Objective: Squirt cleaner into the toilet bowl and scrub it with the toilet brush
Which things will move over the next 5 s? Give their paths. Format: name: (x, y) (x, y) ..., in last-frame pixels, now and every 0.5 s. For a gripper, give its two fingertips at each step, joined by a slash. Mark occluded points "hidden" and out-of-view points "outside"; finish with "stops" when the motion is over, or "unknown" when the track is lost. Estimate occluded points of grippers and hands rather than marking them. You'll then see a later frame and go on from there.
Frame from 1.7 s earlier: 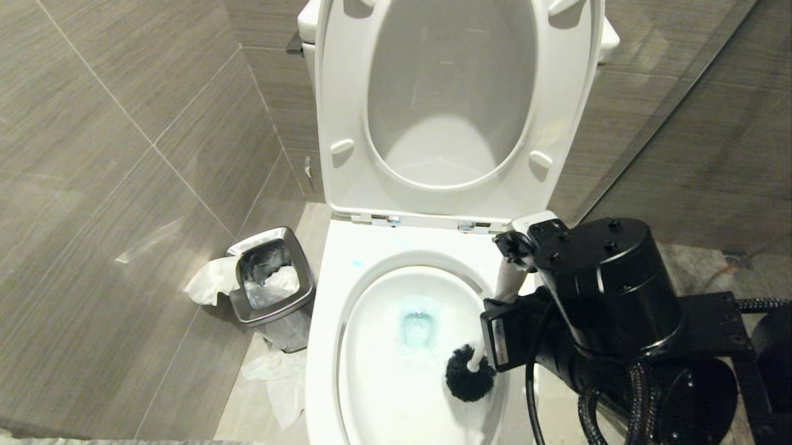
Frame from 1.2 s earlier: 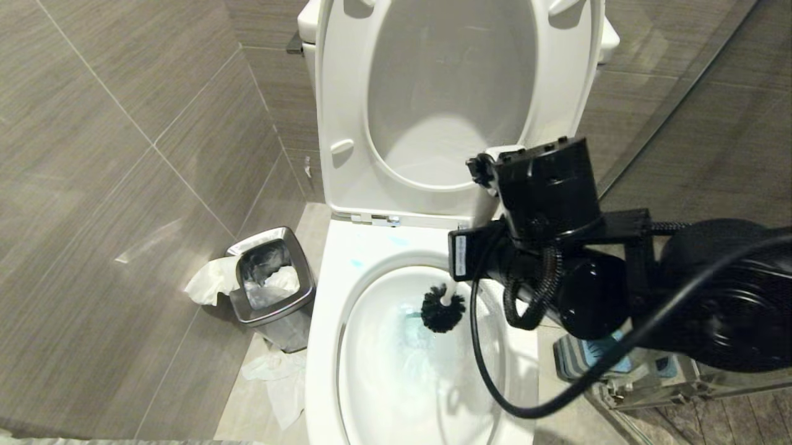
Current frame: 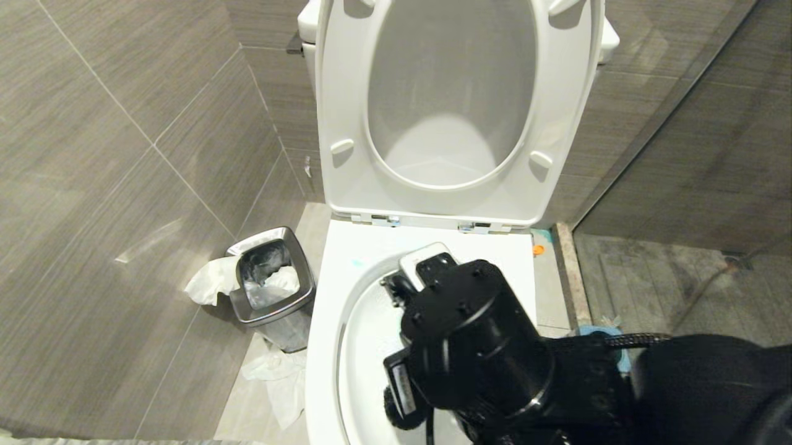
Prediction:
white toilet brush with black bristles: (408, 354) (465, 314) (454, 283) (436, 281) (446, 304) (457, 328) (480, 313) (477, 277) (450, 261) (433, 278) (420, 289)
robot's right gripper: (407, 330)/(418, 325) (486, 295)/(496, 292) (462, 255)/(471, 253) (401, 253)/(410, 250) (374, 290)/(383, 286) (440, 318)/(450, 313) (487, 286)/(497, 283) (487, 252)/(497, 250) (451, 232)/(460, 230) (434, 252)/(442, 251) (420, 267)/(427, 266)

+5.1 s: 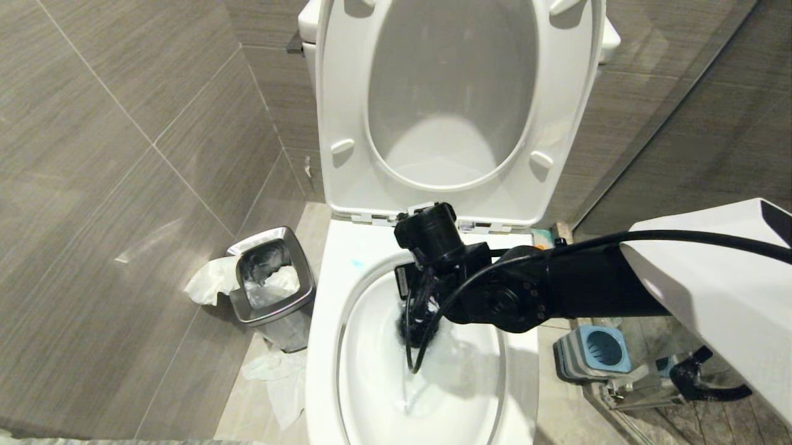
white toilet brush with black bristles: (418, 290) (433, 268) (440, 273) (419, 289) (422, 283) (442, 287) (433, 314) (397, 326) (371, 290) (400, 257) (428, 252)
robot's right gripper: (419, 266)/(427, 264) (436, 243)/(445, 242) (443, 248)/(452, 246) (416, 265)/(424, 263) (415, 263)/(423, 261) (449, 265)/(457, 262) (432, 292)/(442, 288) (395, 303)/(405, 298) (361, 266)/(370, 263) (397, 226)/(406, 223) (438, 231)/(447, 228)

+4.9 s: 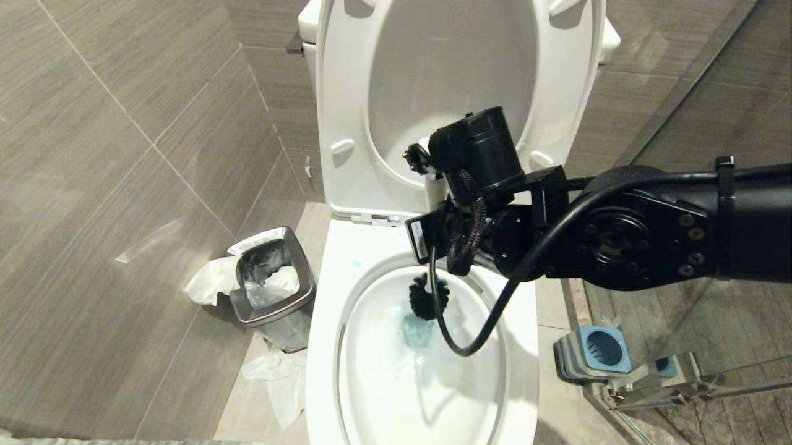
white toilet brush with black bristles: (432, 245) (418, 273) (403, 300) (392, 326) (422, 316) (453, 307) (469, 307) (444, 332) (412, 330) (403, 284) (432, 251)
robot's right gripper: (429, 222)/(437, 219) (473, 270)/(482, 266) (445, 323)/(455, 319) (389, 295)/(399, 292) (408, 249)/(417, 247) (446, 252)/(454, 250) (485, 293)/(494, 290) (460, 330)/(470, 326) (411, 310)/(421, 306) (398, 250)/(408, 249) (435, 225)/(443, 224)

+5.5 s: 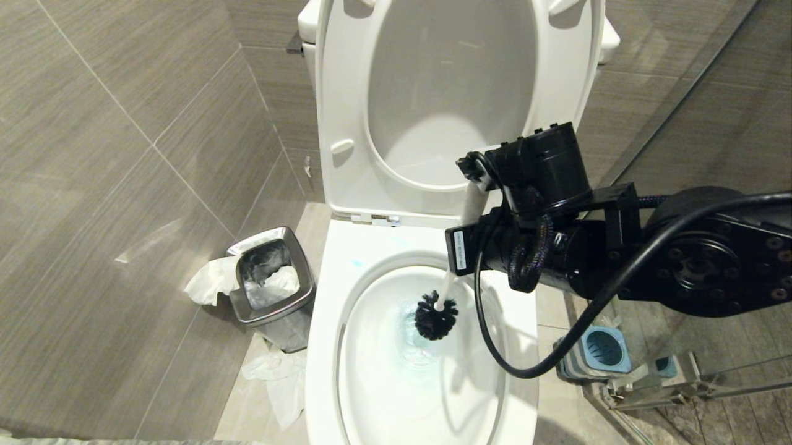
white toilet brush with black bristles: (454, 261) (437, 281) (428, 289) (442, 261) (438, 269) (434, 279) (441, 279) (464, 247) (478, 214) stops
robot's right gripper: (457, 237)/(465, 235) (441, 256)/(450, 254) (431, 268)/(438, 267) (444, 240)/(453, 238) (438, 250)/(446, 248) (431, 267)/(439, 266) (442, 272)/(451, 269) (467, 236)/(477, 232) (480, 203)/(490, 200) (477, 203)/(488, 200) (475, 222)/(485, 218)

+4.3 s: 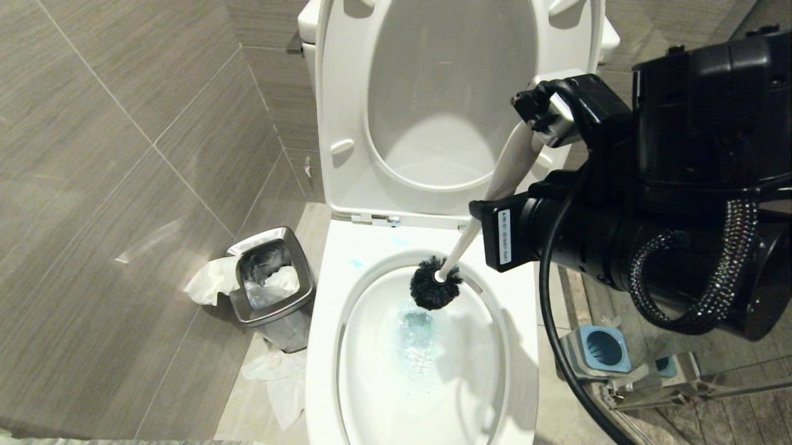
white toilet brush with black bristles: (478, 210) (477, 211) (477, 213) (491, 206) (561, 169) (629, 145) (671, 192) (676, 259) (678, 282) (672, 289) (663, 295)
robot's right gripper: (477, 203)/(488, 200) (478, 214)/(488, 211) (472, 214)/(483, 211) (482, 196)/(492, 193) (544, 136)/(555, 137) (641, 118)/(653, 119) (682, 168)/(695, 169) (692, 244)/(703, 246) (692, 264)/(702, 266) (678, 271)/(687, 273) (663, 274)/(672, 276)

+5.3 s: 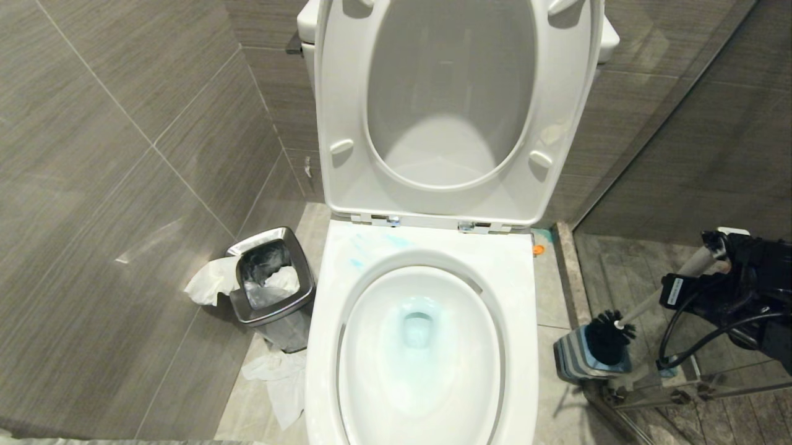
white toilet brush with black bristles: (657, 299) (653, 314) (645, 322) (642, 328) stops
robot's right gripper: (668, 281)/(677, 282) (666, 300)/(674, 302) (655, 307)/(663, 308) (639, 314)/(674, 318) (643, 326)/(696, 330) (656, 284)/(717, 283) (695, 240)/(708, 239) (728, 204)/(730, 204) outside outside outside

